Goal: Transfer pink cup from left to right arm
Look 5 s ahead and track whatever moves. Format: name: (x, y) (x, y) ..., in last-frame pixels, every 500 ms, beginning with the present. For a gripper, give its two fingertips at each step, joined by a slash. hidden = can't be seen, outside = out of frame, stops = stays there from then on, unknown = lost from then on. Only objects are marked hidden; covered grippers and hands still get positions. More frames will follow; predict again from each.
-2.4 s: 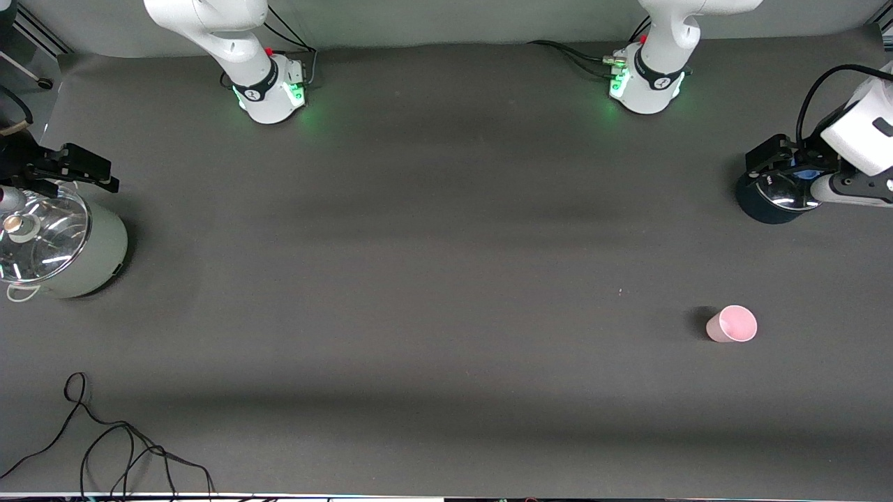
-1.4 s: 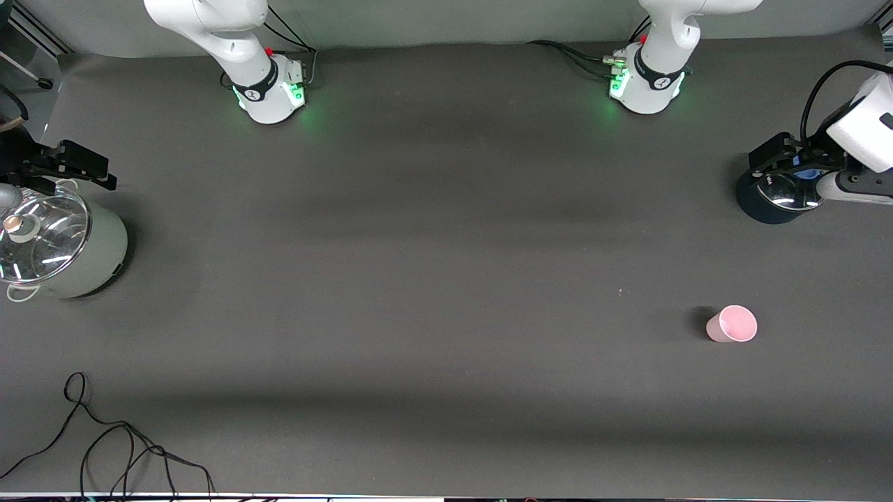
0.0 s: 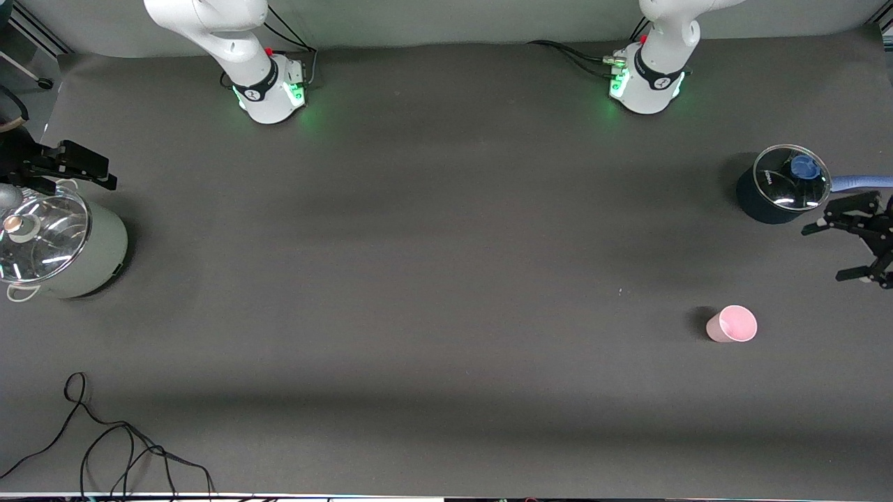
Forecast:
pink cup: (731, 323) (731, 323) (731, 323) (731, 323) (731, 323) (731, 323) (731, 323) (732, 326) (718, 345) (687, 374) (625, 354)
robot's left gripper: (803, 232)/(835, 274) (816, 260)/(836, 305) (801, 281)/(819, 322) (765, 296)/(785, 334) (745, 304)/(766, 340) (729, 310)/(749, 346) (715, 315)/(733, 351) (714, 321)/(726, 345) (704, 329)/(716, 355) (675, 367)/(691, 394) (607, 370)/(626, 398)

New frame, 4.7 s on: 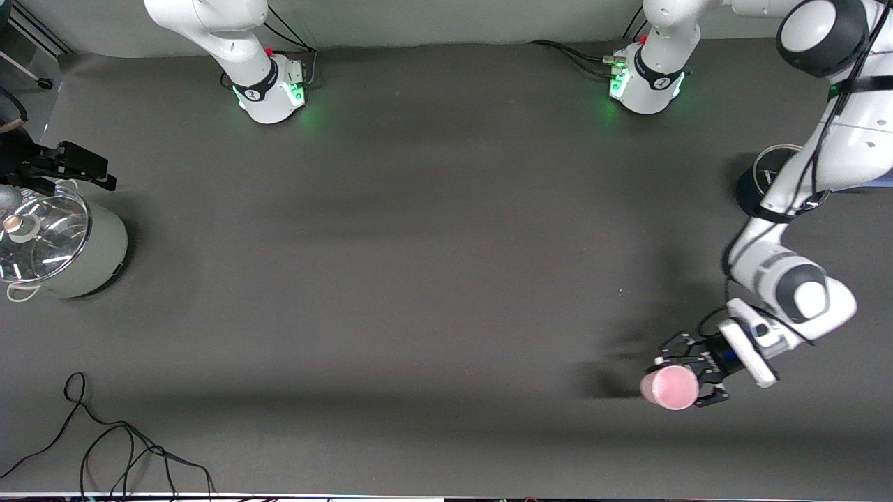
pink cup: (670, 386) (588, 327) (506, 268) (448, 234) (441, 233) (434, 232) (428, 231) stops
robot's left gripper: (651, 375)/(668, 403) (572, 345)/(592, 373) (499, 263)/(517, 292) (439, 227)/(454, 256) (435, 228)/(451, 258) (433, 228)/(449, 258) (424, 225)/(439, 255) stops
robot's right gripper: (55, 190)/(111, 185) (68, 195)/(122, 190) (72, 197)/(125, 193) (70, 196)/(124, 194) (123, 188)/(164, 196) (223, 182)/(254, 211) (335, 190)/(353, 231) (384, 166)/(404, 208) (401, 185)/(421, 226) (407, 198)/(423, 231) (417, 218)/(418, 221)

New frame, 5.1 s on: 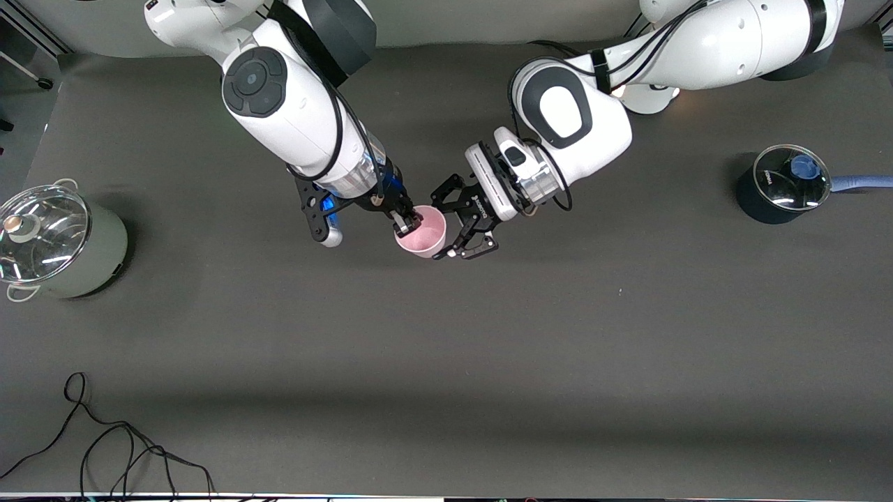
pink cup: (421, 231) (409, 238) (349, 234) (259, 224) (200, 248) (157, 270) (183, 281) (208, 292) stops
robot's left gripper: (419, 227)/(434, 256) (420, 228)/(436, 260) (428, 230)/(450, 271) (468, 262)/(498, 304) (522, 296)/(554, 335) (581, 310)/(608, 349) (601, 306)/(622, 346) (647, 294)/(662, 336) (678, 285)/(696, 327) (714, 270)/(743, 309) (744, 260)/(789, 289)
robot's right gripper: (417, 219)/(418, 221) (414, 220)/(415, 223) (370, 228)/(371, 231) (244, 214)/(246, 216) (154, 235)/(157, 236) (144, 274)/(147, 274) (189, 287)/(191, 287) (194, 295)/(197, 295) (197, 298)/(199, 298) (203, 291)/(205, 291) (197, 290)/(207, 290)

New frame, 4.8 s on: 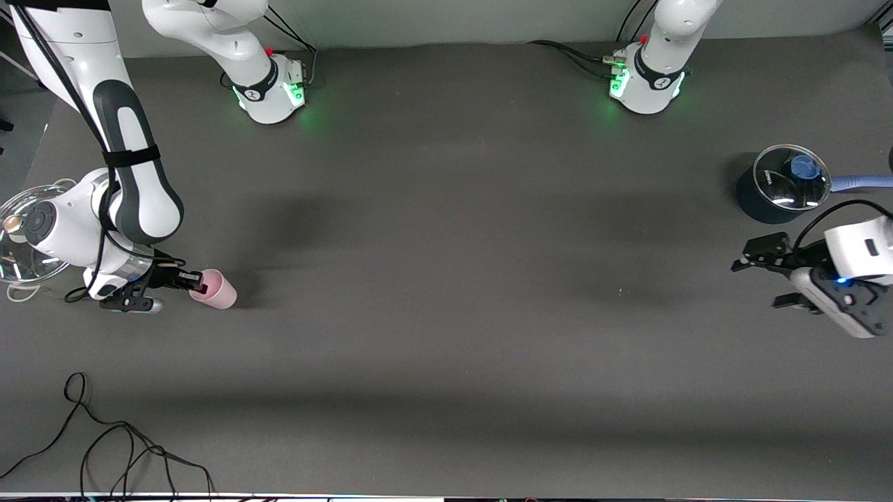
robot's left gripper: (733, 268)/(770, 301) (752, 234)/(804, 252) (781, 216)/(838, 223) (782, 202)/(847, 206) (765, 205)/(828, 207) (769, 200)/(834, 202) (756, 196)/(819, 200) (757, 198)/(820, 202) (750, 208)/(811, 212) stops
robot's right gripper: (201, 290)/(203, 290) (187, 287)/(210, 288) (144, 273)/(175, 273) (78, 219)/(117, 218) (17, 174)/(66, 172) (24, 178)/(77, 176) (32, 179)/(86, 176) (47, 181)/(102, 176) (51, 185)/(107, 179) stops

